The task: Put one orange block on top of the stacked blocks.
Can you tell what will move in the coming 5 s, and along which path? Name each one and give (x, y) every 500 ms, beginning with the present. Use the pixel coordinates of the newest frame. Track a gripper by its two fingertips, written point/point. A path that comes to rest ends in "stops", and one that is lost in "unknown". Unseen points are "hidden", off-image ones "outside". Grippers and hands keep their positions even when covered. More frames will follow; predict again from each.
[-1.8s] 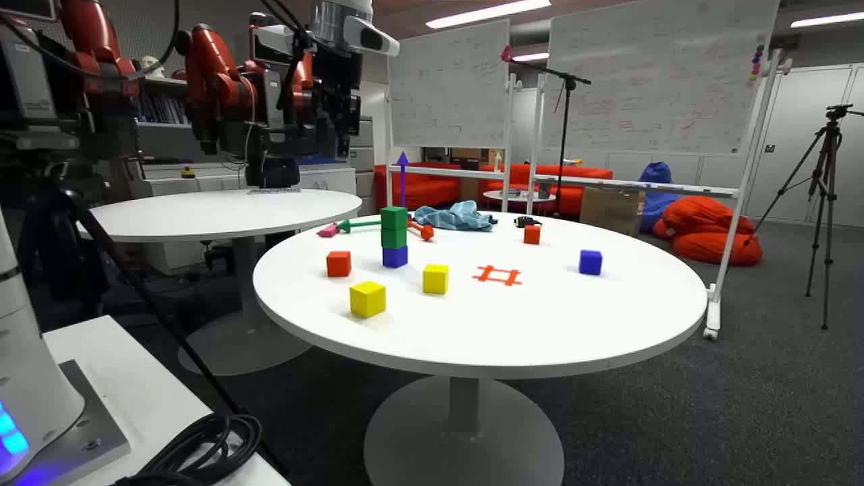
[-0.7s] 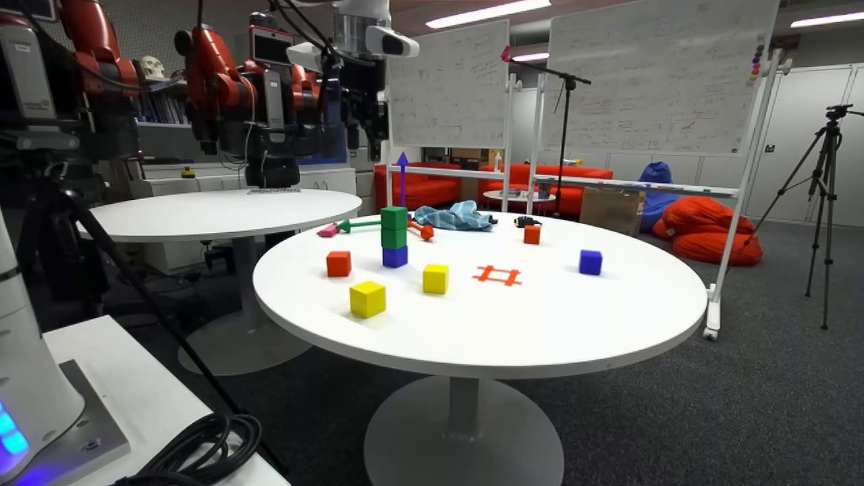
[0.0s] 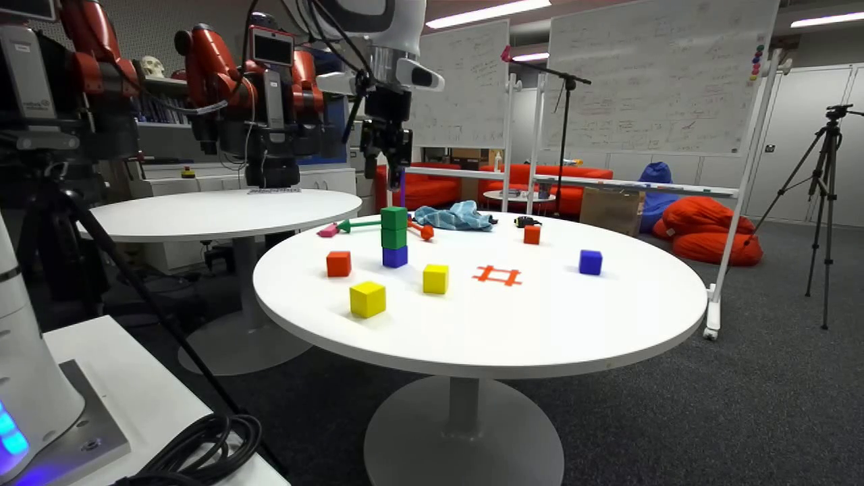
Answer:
gripper: (394, 191)/(372, 180) (394, 181)/(365, 171) (346, 209)/(326, 191) (327, 226)/(315, 203) (330, 223)/(321, 200) (337, 234)/(330, 212) (338, 249)/(335, 225) (336, 252)/(335, 229) (316, 252)/(319, 230) (303, 243)/(307, 221) (303, 243)/(308, 221)

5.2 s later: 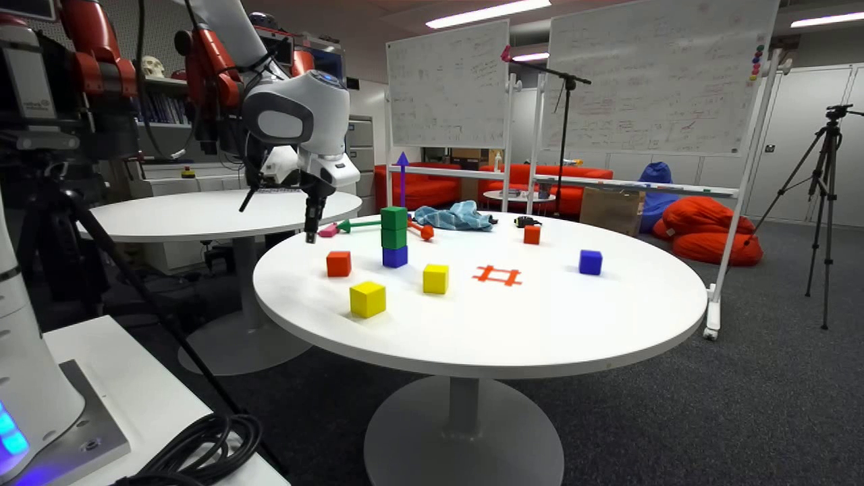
gripper: (312, 242)/(317, 220) (329, 241)/(335, 220) (347, 242)/(351, 224) (362, 240)/(364, 224) (359, 238)/(360, 224) (351, 240)/(350, 226) (344, 245)/(344, 232) (345, 253)/(345, 240) (341, 259)/(342, 246) stops

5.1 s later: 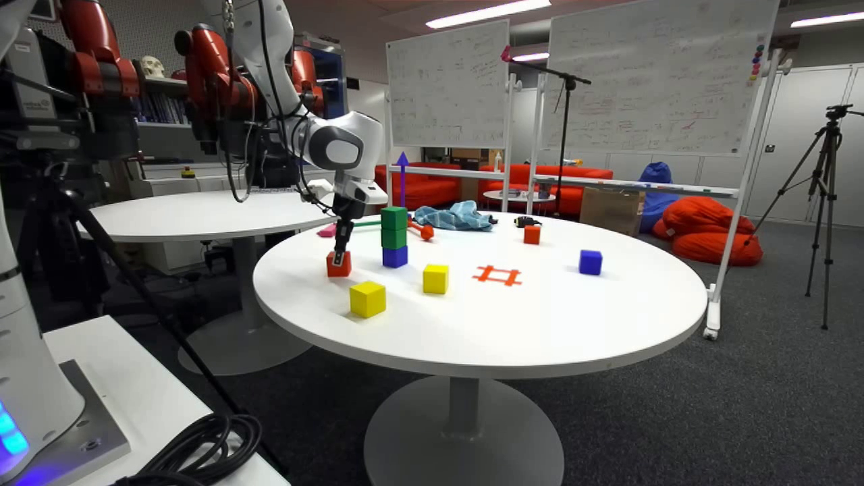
orange block: (339, 263) (339, 262) (339, 259) (338, 244) (345, 226) (342, 201) (338, 175) (346, 161) (365, 165) (379, 170) (385, 173)
gripper: (338, 264)/(340, 250) (338, 264)/(339, 256) (338, 261)/(339, 253) (337, 247)/(339, 237) (342, 232)/(344, 220) (353, 206)/(354, 195) (338, 180)/(338, 173) (346, 158)/(345, 154) (366, 164)/(364, 161) (382, 171)/(380, 168) (387, 172)/(384, 169)

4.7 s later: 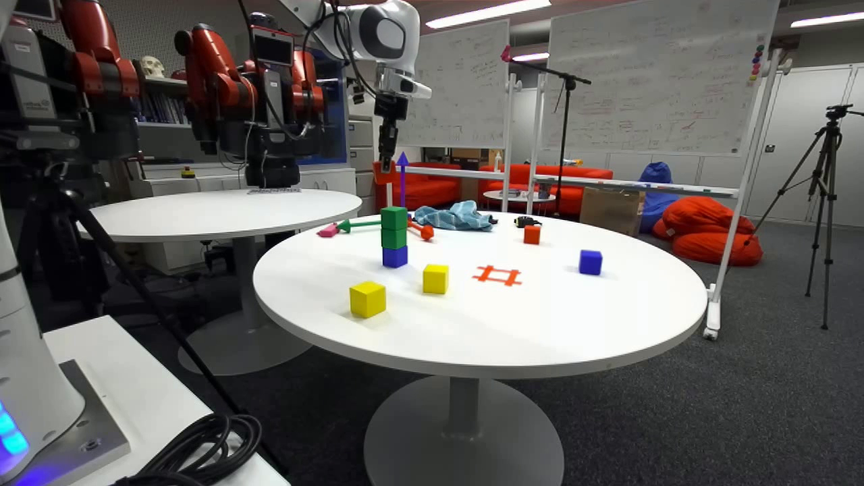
orange block: (385, 173) (385, 173) (385, 173) (386, 174) (394, 175) (401, 171) (406, 164) (408, 167) (401, 173) (393, 175) (390, 176)
gripper: (386, 172)/(384, 169) (387, 172)/(384, 169) (387, 172)/(384, 169) (388, 174)/(385, 171) (398, 174)/(393, 173) (405, 169)/(397, 170) (413, 159)/(401, 161) (417, 165)/(403, 167) (409, 172)/(395, 174) (402, 171)/(387, 172) (395, 175)/(380, 174)

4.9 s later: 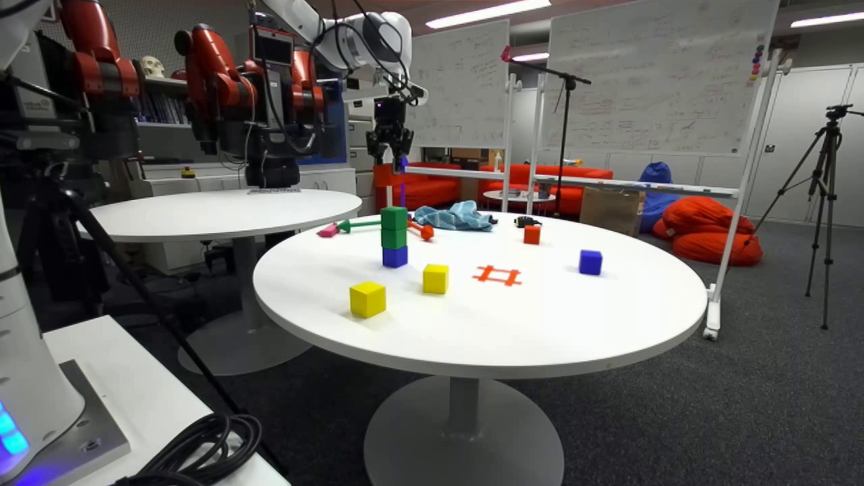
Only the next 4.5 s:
orange block: (389, 175) (392, 178) (394, 181) (396, 183) (397, 188) (396, 193) stops
gripper: (396, 173)/(381, 173) (400, 180)/(385, 179) (403, 182)/(388, 181) (405, 182)/(390, 181) (406, 188)/(391, 186) (404, 193)/(389, 190) (403, 198)/(389, 195) (404, 199)/(390, 195) (411, 196)/(386, 190) (415, 182)/(391, 175)

